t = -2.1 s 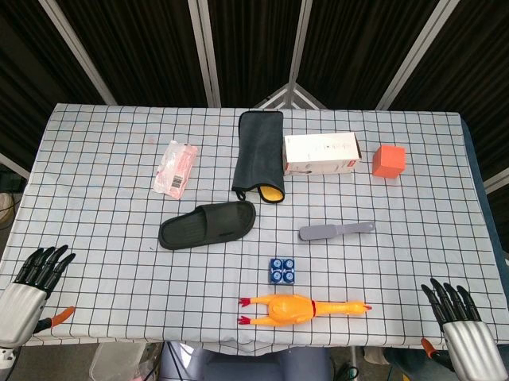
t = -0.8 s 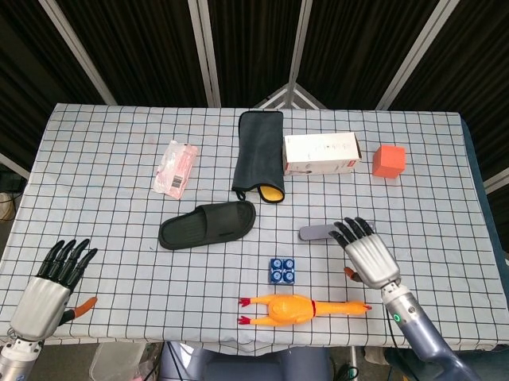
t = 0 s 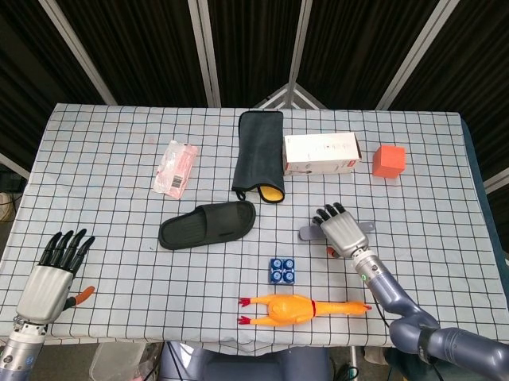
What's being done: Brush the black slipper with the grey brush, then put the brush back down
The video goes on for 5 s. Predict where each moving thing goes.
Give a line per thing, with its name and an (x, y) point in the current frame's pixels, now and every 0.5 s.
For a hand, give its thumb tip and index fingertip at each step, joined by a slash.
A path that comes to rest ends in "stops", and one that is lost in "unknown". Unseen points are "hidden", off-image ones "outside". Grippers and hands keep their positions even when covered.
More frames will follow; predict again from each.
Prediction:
grey brush: (336, 230) (336, 230) (336, 230) (336, 230) (335, 230) (335, 229) (331, 230) (326, 228) (317, 225) (290, 225) (273, 227)
left robot hand: (94, 287)/(95, 237) (90, 285)/(89, 235) (87, 285)/(86, 234) (86, 285)/(84, 234) (85, 285)/(83, 234) (84, 285)/(82, 234) (95, 279)/(97, 233) (130, 265)/(140, 230) (165, 263)/(180, 230) (177, 267)/(198, 235) (173, 267)/(192, 237)
right robot hand: (328, 248)/(313, 218) (322, 246)/(309, 220) (320, 245)/(307, 220) (320, 244)/(306, 219) (319, 244)/(305, 220) (317, 245)/(303, 221) (312, 246)/(298, 223) (308, 244)/(293, 222) (298, 242)/(283, 219) (272, 244)/(257, 221) (254, 246)/(238, 222)

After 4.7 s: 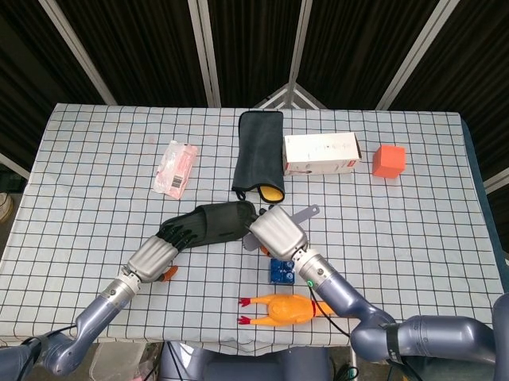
grey brush: (280, 227) (269, 226) (247, 225) (235, 222) (235, 221) (240, 219) (247, 215) (241, 219) (235, 224) (243, 220) (255, 213)
right robot hand: (262, 247)/(247, 224) (250, 245)/(233, 221) (228, 243)/(214, 218) (216, 239)/(202, 215) (216, 238)/(201, 214) (222, 236)/(206, 212) (228, 233)/(212, 208) (220, 237)/(205, 213) (214, 241)/(199, 217) (223, 236)/(208, 213) (235, 230)/(220, 206)

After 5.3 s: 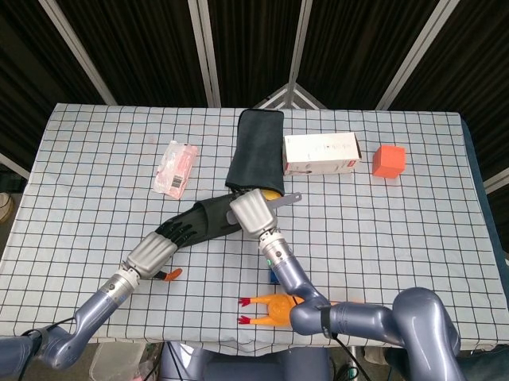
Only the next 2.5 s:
grey brush: (263, 208) (297, 210) (341, 216) (362, 220) (358, 221) (357, 220)
left robot hand: (181, 270)/(196, 232) (167, 273)/(175, 222) (146, 269)/(150, 215) (145, 268)/(148, 214) (142, 268)/(146, 214) (94, 287)/(77, 231)
right robot hand: (243, 225)/(228, 201) (276, 224)/(264, 198) (317, 227)/(308, 202) (337, 229)/(328, 201) (334, 226)/(322, 192) (367, 252)/(355, 209)

